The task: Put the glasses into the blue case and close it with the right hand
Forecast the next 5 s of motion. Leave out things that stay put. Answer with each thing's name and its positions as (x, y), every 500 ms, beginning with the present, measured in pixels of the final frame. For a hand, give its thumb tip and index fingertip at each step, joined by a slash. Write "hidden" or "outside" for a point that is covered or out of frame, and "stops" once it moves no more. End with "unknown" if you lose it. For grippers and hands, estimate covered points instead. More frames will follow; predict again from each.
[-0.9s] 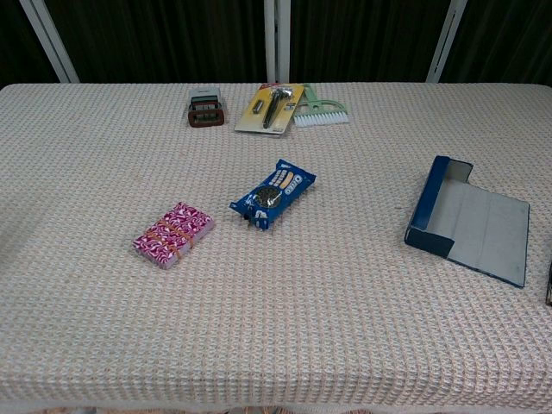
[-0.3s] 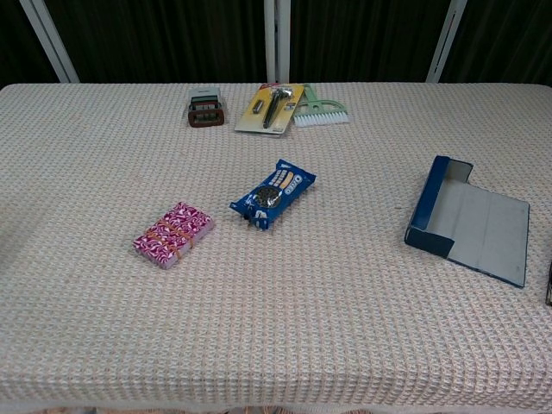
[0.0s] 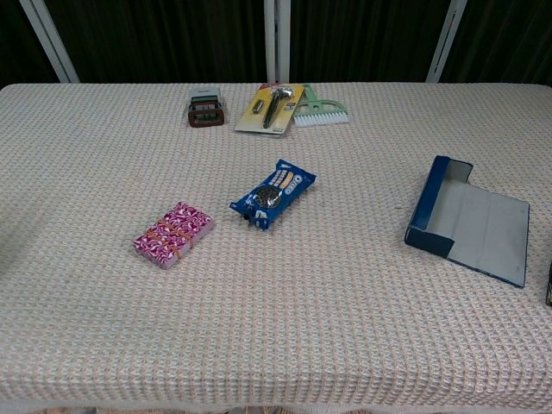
thin-framed glasses: (550, 280) (550, 280) (550, 280) (550, 280) (550, 280) (550, 278) (542, 252) (497, 225) (462, 209) (447, 201) (447, 204)
right robot hand: outside (550, 254)/(521, 201) (550, 252)/(531, 231) (550, 252)/(548, 245) (550, 255)/(550, 251) (550, 256)/(550, 253) (550, 241)/(550, 237) (504, 218)/(499, 213) (467, 205)/(462, 200) (453, 193)/(446, 194) (460, 194)/(429, 176)

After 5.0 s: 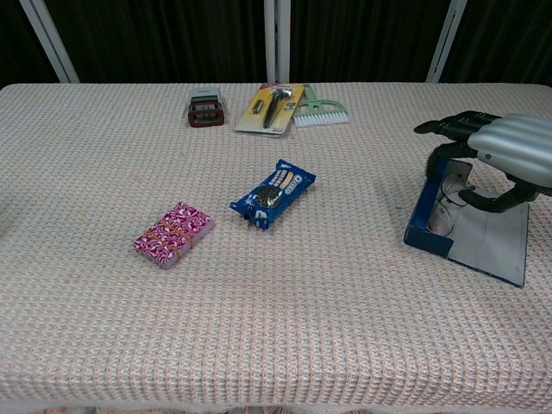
blue glasses case: (467, 222) (467, 222) (467, 222) (460, 217) (429, 198) (420, 192) (424, 197) (488, 211) (466, 220) (461, 218) (461, 218)
thin-framed glasses: (447, 204) (448, 204) (448, 204) (439, 200) (410, 183) (405, 180) (421, 192) (478, 213) (466, 226) hidden hidden
right robot hand: (460, 194)/(429, 176) (543, 229)/(472, 160) (535, 247)/(463, 182) (515, 251)/(446, 192) (474, 235)/(426, 194) (458, 226)/(424, 206) (457, 206)/(448, 202) (529, 202)/(518, 205) (487, 213)/(465, 195) (482, 210)/(433, 144) (498, 190)/(455, 101)

